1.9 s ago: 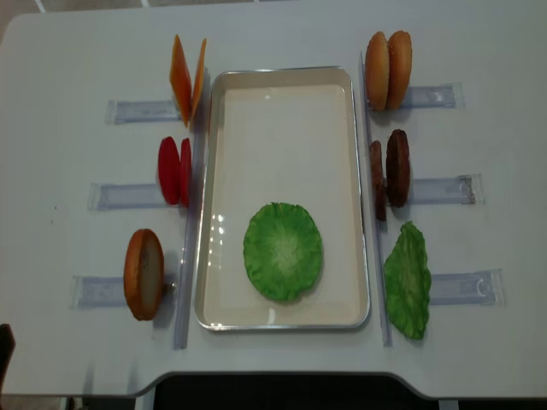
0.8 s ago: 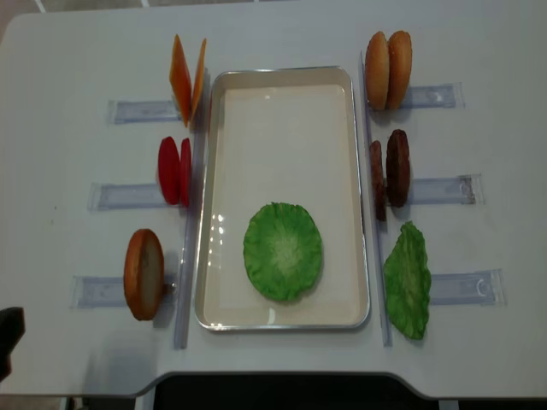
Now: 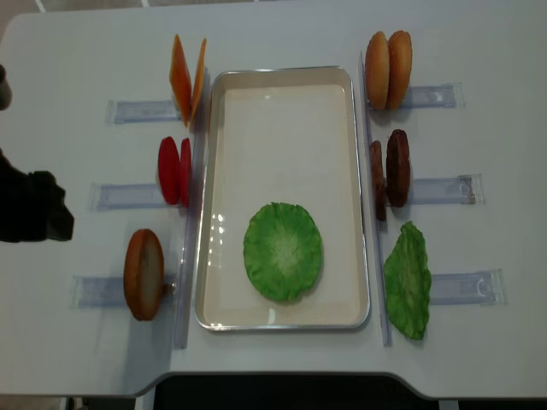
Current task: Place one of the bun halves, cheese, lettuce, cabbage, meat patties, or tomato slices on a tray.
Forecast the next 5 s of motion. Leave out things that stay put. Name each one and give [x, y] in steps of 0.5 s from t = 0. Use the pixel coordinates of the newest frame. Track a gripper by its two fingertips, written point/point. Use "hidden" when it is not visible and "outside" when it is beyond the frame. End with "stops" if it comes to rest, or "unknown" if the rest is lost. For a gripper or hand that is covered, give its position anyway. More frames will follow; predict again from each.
red tomato slice: [185, 173] [185, 173] [185, 173] [185, 173] [185, 173] [185, 173] [185, 173] [185, 173] [185, 173] [182, 165] [194, 128]
robot's left gripper: [7, 239]/[60, 236] [33, 178]/[81, 174] [48, 152]/[95, 146] [94, 149]/[140, 143] [161, 168]/[207, 164] [173, 165]/[218, 161] [173, 171]/[217, 170] [170, 176]/[213, 178] [182, 175]/[195, 176] [178, 174]/[183, 174] [180, 115]/[185, 115]

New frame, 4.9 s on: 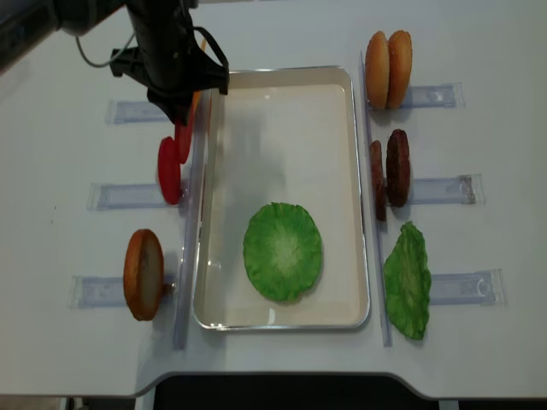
red tomato slice: [184, 128] [227, 127] [263, 137] [272, 181] [282, 226] [292, 241] [299, 241] [300, 242] [297, 243] [292, 248] [288, 252]
robot's left gripper: [180, 130]/[185, 130] [221, 107]/[226, 106] [291, 147]/[296, 145] [298, 224]/[303, 223] [299, 236]/[303, 235] [304, 241]/[308, 240] [319, 238]/[322, 237] [316, 241]/[320, 240] [314, 243]/[317, 243] [295, 251]/[320, 248] [268, 216]/[310, 210]

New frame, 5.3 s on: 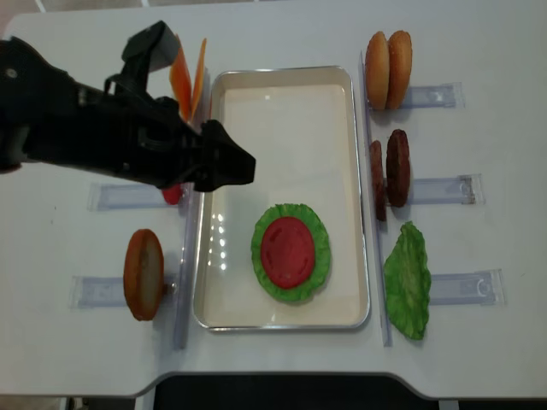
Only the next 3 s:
robot's left gripper: [238, 180]/[281, 176] [84, 178]/[135, 176] outside/[57, 205] outside/[41, 272] outside/[36, 322] outside/[23, 320] outside/[10, 322]

